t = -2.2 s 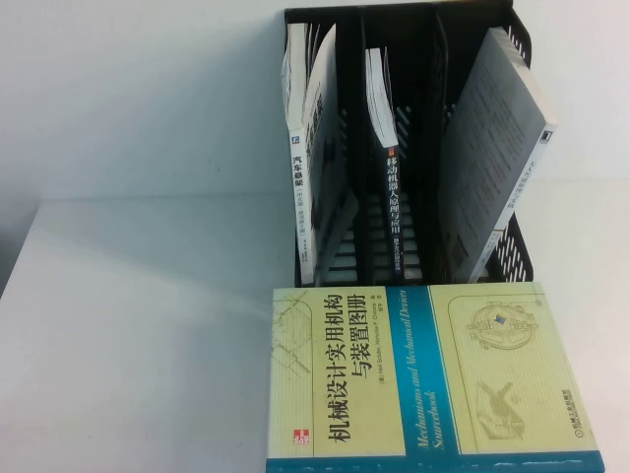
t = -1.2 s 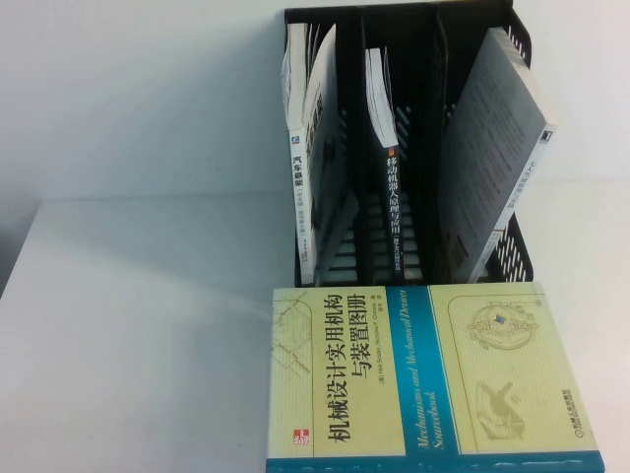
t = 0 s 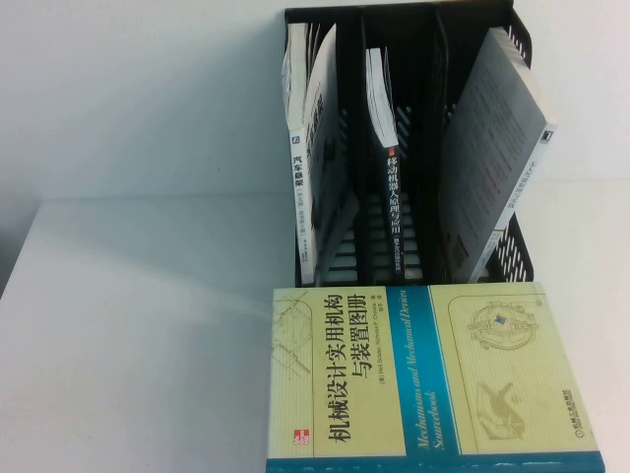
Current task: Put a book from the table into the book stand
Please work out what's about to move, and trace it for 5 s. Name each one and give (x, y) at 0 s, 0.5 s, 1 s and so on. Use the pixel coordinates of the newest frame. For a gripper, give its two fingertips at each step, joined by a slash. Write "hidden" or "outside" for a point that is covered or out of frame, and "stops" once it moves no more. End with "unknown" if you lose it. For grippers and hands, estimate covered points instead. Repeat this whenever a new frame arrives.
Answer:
yellow and blue hardcover book: (426, 379) (426, 379) (426, 379) (426, 379) (426, 379) (426, 379) (426, 379) (397, 380) (363, 380) (336, 380) (332, 381)
robot's left gripper: outside outside outside outside outside outside (80, 375)/(80, 375) (154, 378)/(154, 378) (154, 372)/(155, 372) (151, 400)/(173, 359) (207, 398)/(221, 360)
robot's right gripper: outside outside outside outside outside outside outside (603, 386)/(603, 386) (559, 379)/(559, 379) (483, 384)/(483, 384) (480, 386)/(480, 386)

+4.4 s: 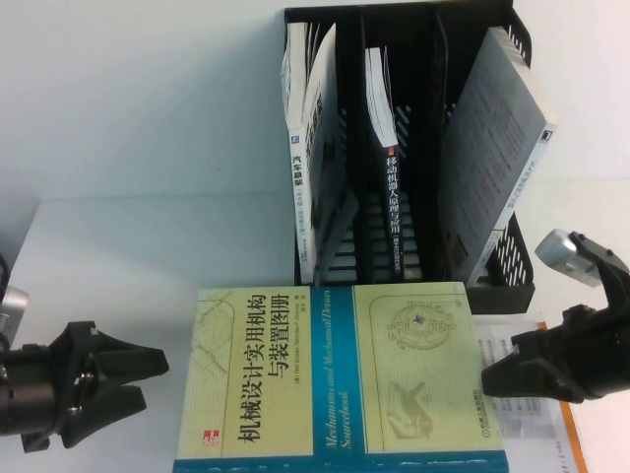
yellow and blue hardcover book: (338, 380) (333, 381) (330, 381) (285, 338) (183, 229) (244, 193) (275, 165) (286, 142) (298, 134) (310, 150) (317, 160)
robot's left gripper: (150, 388)/(165, 360) (186, 398)/(200, 359) (244, 385)/(255, 368) (211, 311)/(225, 299) (164, 169)/(187, 168) (247, 131)/(272, 127) (263, 93)/(286, 91) (268, 62)/(290, 58) (271, 24)/(292, 20) (269, 31)/(301, 27) outside
robot's right gripper: (488, 385)/(488, 385) (480, 386)/(481, 386) (479, 388)/(479, 388) (500, 343)/(500, 343) (517, 278)/(517, 278) (497, 294)/(497, 294) (496, 285)/(496, 285) (496, 292)/(496, 292) (499, 289)/(499, 289) (504, 296)/(504, 296) outside

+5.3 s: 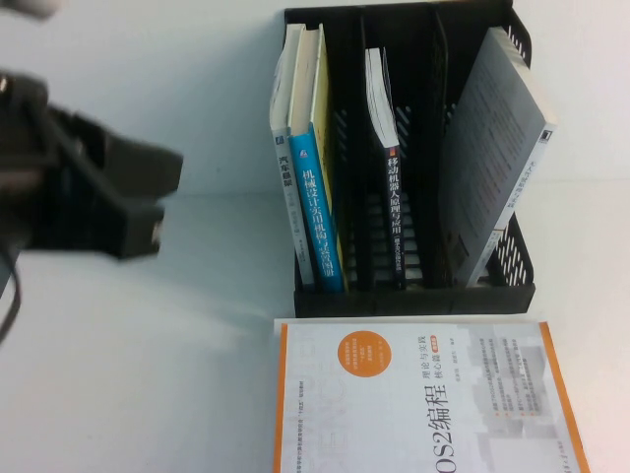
robot's left gripper: (188, 159)/(188, 159) (209, 377)/(210, 378) (207, 405)/(207, 405) (2, 377)/(3, 377) (7, 443)/(8, 443) outside outside stops

